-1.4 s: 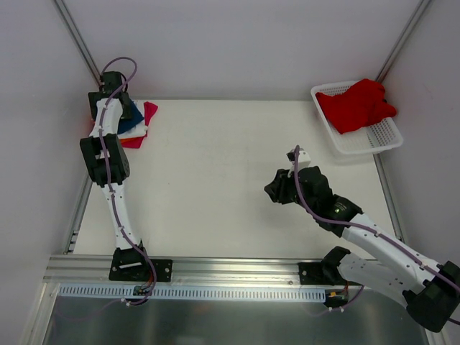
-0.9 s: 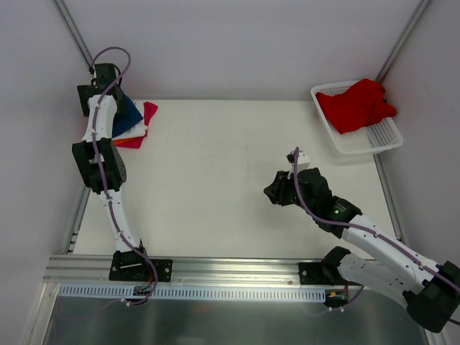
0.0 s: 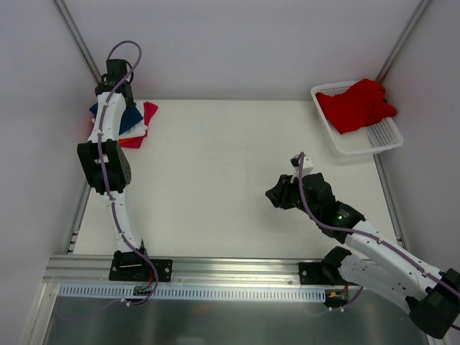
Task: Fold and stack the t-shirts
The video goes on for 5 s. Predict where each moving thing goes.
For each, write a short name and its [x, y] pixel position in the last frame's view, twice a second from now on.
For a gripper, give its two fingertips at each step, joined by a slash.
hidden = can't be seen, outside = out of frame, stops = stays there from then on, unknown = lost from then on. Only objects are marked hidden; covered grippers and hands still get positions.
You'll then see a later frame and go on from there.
robot's left gripper: [123, 108]/[126, 107] [124, 116]/[128, 115] [121, 122]/[124, 122] [112, 123]/[117, 122] [107, 124]/[112, 123] [98, 128]/[103, 127] [102, 133]/[107, 132] [98, 114]/[104, 112] [106, 103]/[112, 101] [113, 109]/[120, 107] [117, 109]/[125, 107]

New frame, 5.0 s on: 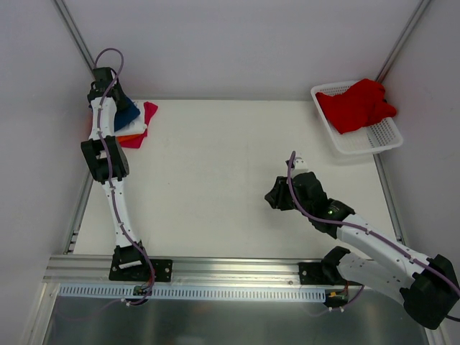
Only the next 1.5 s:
robot's left gripper: [117, 110]/[125, 107] [119, 103]/[129, 101] [134, 104]/[149, 100] [182, 142]/[207, 141]
robot's right gripper: [266, 196]/[272, 196] [265, 196]/[272, 195] [265, 193]/[275, 192] [264, 185]/[278, 184]

